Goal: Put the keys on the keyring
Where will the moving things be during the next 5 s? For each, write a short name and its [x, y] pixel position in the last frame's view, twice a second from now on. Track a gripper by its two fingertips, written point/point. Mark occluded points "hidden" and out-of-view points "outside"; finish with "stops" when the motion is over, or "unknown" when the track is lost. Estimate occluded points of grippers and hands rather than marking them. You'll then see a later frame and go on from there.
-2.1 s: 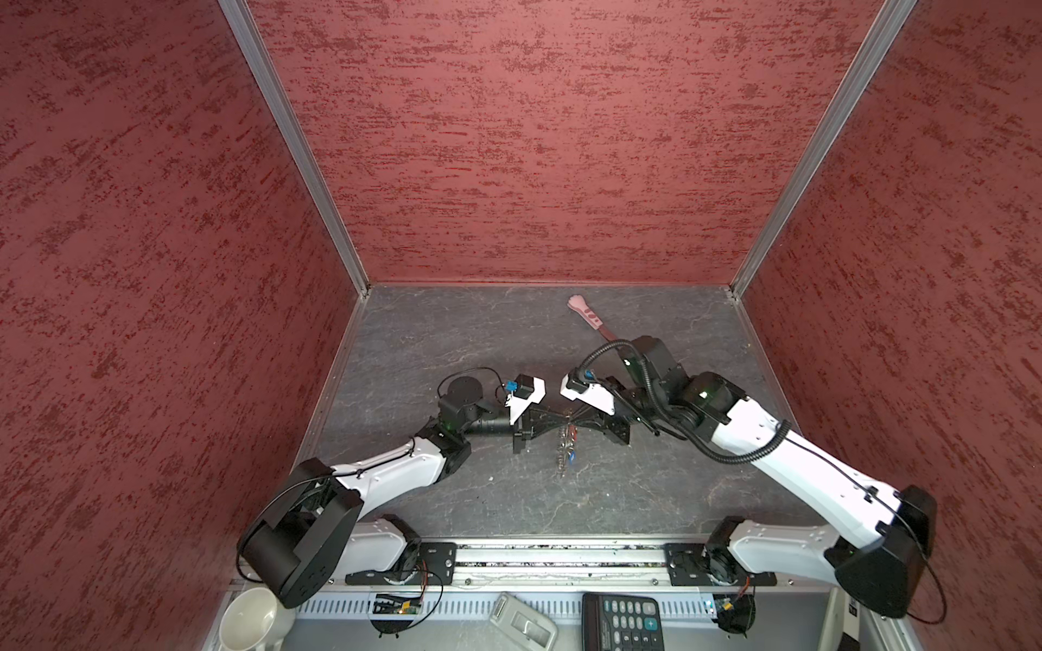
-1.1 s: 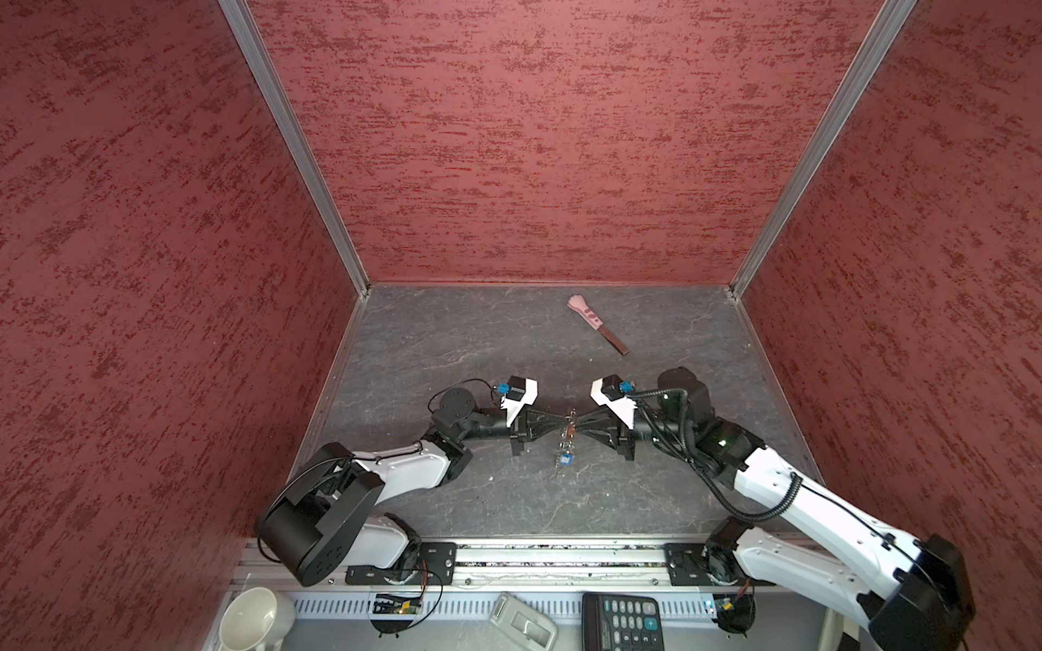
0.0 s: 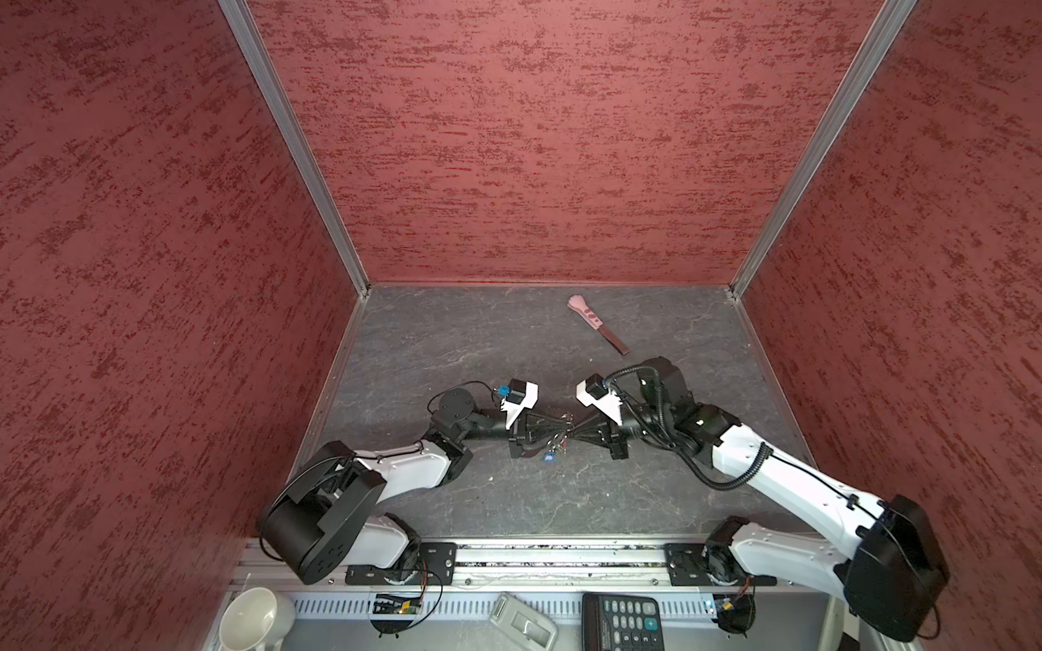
robot's right gripper: [566, 435]/[566, 435] [572, 428]/[573, 421] [574, 424]/[575, 417] [572, 426]/[573, 419] [571, 422]/[571, 422] [577, 418]/[577, 418] [571, 425]/[571, 425] [570, 423]/[570, 423] [580, 422]/[582, 414] [576, 421]/[577, 415] [572, 423]/[572, 422]

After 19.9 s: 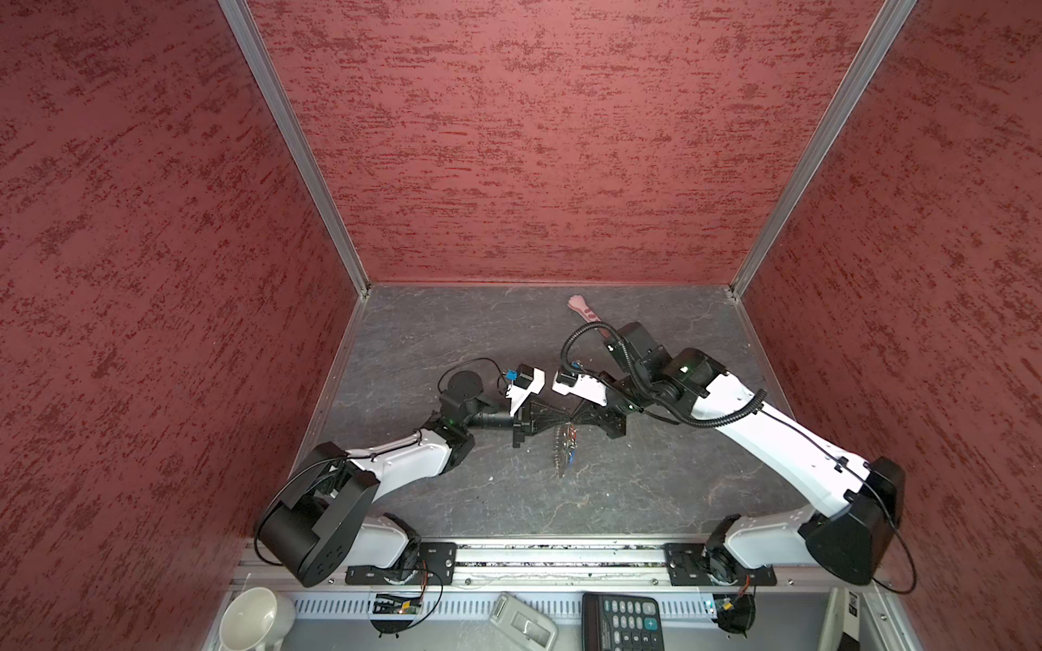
robot's right gripper: [572, 421]/[572, 421] [586, 415]/[589, 406] [576, 417]/[577, 414] [573, 419]/[573, 419] [572, 419]/[572, 419] [573, 416]/[573, 415] [572, 415]/[573, 412] [569, 406]/[570, 403] [577, 413]/[579, 407] [578, 425]/[580, 418] [577, 426]/[577, 422]

